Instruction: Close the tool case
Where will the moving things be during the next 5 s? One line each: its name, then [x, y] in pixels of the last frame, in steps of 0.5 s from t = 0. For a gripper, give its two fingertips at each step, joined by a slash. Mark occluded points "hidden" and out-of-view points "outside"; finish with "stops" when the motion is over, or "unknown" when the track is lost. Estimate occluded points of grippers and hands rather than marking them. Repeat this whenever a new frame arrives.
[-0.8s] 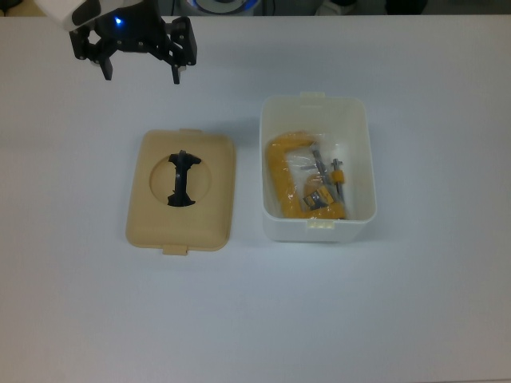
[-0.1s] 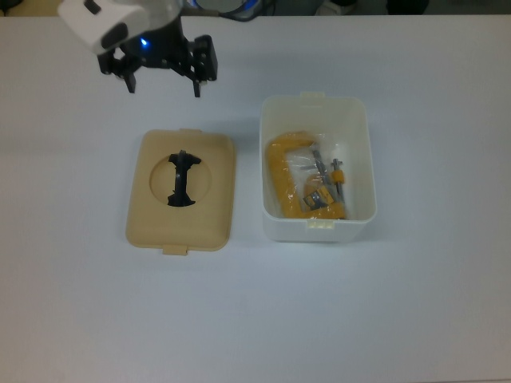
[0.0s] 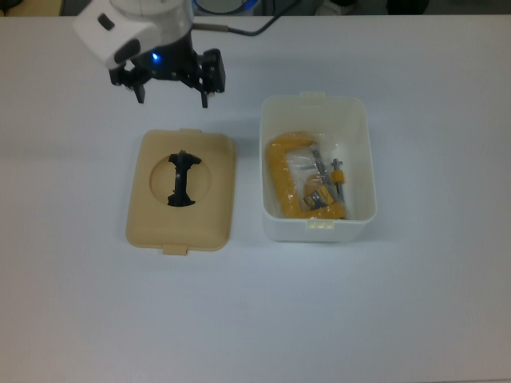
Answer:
tan case lid with black handle: [182, 190] [182, 190] [182, 190] [182, 190] [180, 190] [174, 188] [153, 177] [158, 160] [184, 144] [253, 144] [299, 144]
gripper: [145, 99]/[203, 104] [160, 142]/[213, 147] [162, 161]/[211, 165] [159, 166]/[203, 171] [170, 169]/[189, 171] [176, 170]/[181, 171] [151, 148]/[157, 149] [154, 129]/[160, 130] [183, 108]/[189, 109] [253, 110]/[259, 110] [302, 114]/[308, 115]

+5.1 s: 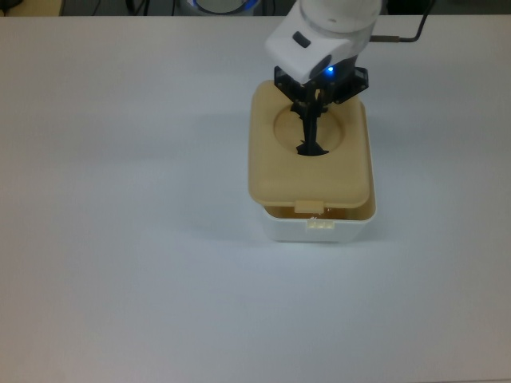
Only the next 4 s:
tan case lid with black handle: [309, 144] [319, 146] stops
gripper: [311, 113]/[317, 114] [323, 118]/[329, 118] [321, 118]/[328, 118] [300, 116]/[338, 119] [279, 90]/[338, 94] [215, 65]/[275, 71] [120, 39]/[182, 46] [101, 33]/[163, 41] [102, 34]/[163, 42]

